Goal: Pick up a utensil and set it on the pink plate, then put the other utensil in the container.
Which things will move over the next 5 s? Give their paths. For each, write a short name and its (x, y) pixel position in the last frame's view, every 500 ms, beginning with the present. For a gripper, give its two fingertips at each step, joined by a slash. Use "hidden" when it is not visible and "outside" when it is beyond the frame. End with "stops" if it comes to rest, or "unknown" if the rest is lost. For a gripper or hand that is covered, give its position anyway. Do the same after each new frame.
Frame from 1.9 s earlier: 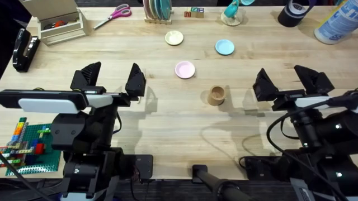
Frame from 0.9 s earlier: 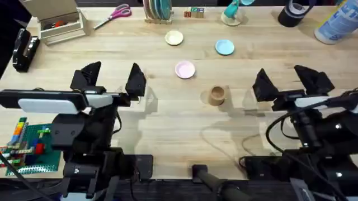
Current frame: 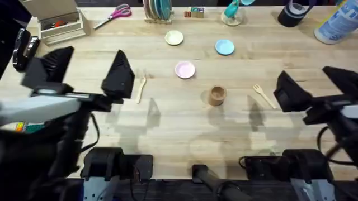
left gripper: (73, 46)/(120, 50) (60, 45)/(114, 51) (58, 52)/(116, 59) (78, 75)/(130, 79) (88, 74)/(135, 78) (107, 71)/(146, 75) (118, 71)/(154, 75) (127, 76)/(160, 80) (129, 82)/(161, 86) (137, 85)/(153, 88) (143, 87)/(147, 88)
right gripper: (283, 70)/(323, 68) (293, 68)/(339, 62) (297, 66)/(348, 57) (293, 64)/(343, 55) stops

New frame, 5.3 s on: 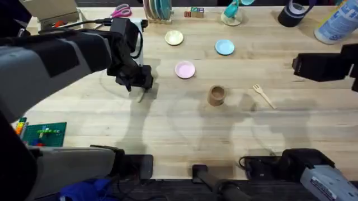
wooden spoon: (144, 89) (149, 74) (169, 62) (183, 61) (186, 63) (186, 66) (185, 69) stops
left gripper: (143, 87)/(147, 88) (148, 70)/(152, 71) (169, 59)/(173, 61) (183, 58)/(187, 60) (186, 60)/(190, 62) (185, 63)/(189, 65) (184, 65)/(190, 67) (181, 64)/(195, 69) (172, 58)/(204, 69) (167, 56)/(202, 67) (159, 57)/(196, 71)

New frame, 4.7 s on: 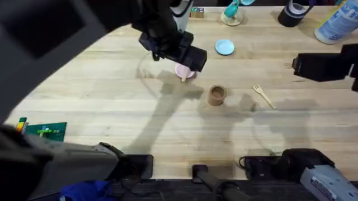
left gripper: (164, 58)/(200, 69) (156, 56)/(192, 72) (146, 60)/(184, 78) (135, 64)/(176, 84) (125, 68)/(168, 89) stops
right gripper: (293, 64)/(343, 55) (293, 64)/(343, 55) (293, 64)/(343, 55) (293, 64)/(343, 55) (293, 64)/(343, 55) (291, 73)/(341, 63) (284, 86)/(328, 73) (277, 99)/(315, 84) (270, 102)/(305, 87) (263, 102)/(294, 88) (256, 99)/(285, 86)

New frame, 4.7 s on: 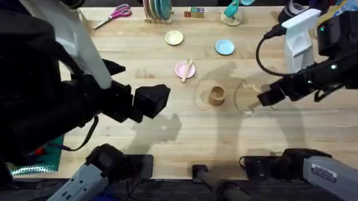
wooden fork: (263, 95) (263, 95) (263, 95) (263, 95) (263, 95) (263, 95) (262, 96) (258, 96) (257, 96) (257, 94) (257, 84)
right gripper: (260, 101)/(290, 87) (254, 98)/(283, 85) (249, 95)/(275, 82) (246, 94)/(272, 81) (245, 94)/(271, 81) (246, 94)/(270, 82) (249, 92)/(265, 85) (255, 90)/(260, 88) (255, 90)/(259, 89) (255, 88)/(258, 87) (255, 78)/(259, 77)

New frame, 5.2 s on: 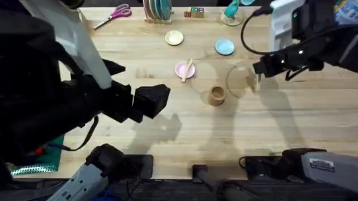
wooden fork: (258, 77) (253, 70) (249, 63) (244, 56) (238, 34) (236, 27) (235, 24) (236, 21) (238, 21) (240, 23) (247, 23)
right gripper: (256, 71)/(260, 69) (251, 66)/(255, 64) (246, 60)/(250, 59) (241, 55)/(245, 54) (234, 35)/(238, 33) (232, 28)/(236, 27) (231, 25)/(236, 24) (232, 21)/(237, 21) (234, 21)/(239, 21) (237, 23)/(242, 23) (244, 23)/(248, 23)

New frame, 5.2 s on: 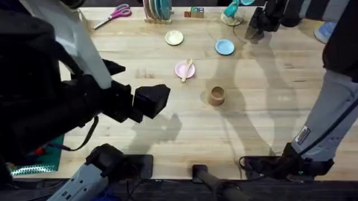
wooden fork: (252, 25) (252, 24) (245, 24) (242, 29) (239, 34) (225, 44) (215, 64) (213, 83) (214, 87) (215, 84) (215, 80)
right gripper: (249, 25)/(253, 25) (250, 24)/(254, 25) (243, 26)/(247, 25) (240, 31)/(243, 30) (237, 37)/(239, 34) (224, 46)/(226, 42) (214, 65)/(216, 61) (212, 84)/(214, 79) (213, 88)/(215, 83) (213, 84)/(216, 79) (214, 80)/(216, 75)

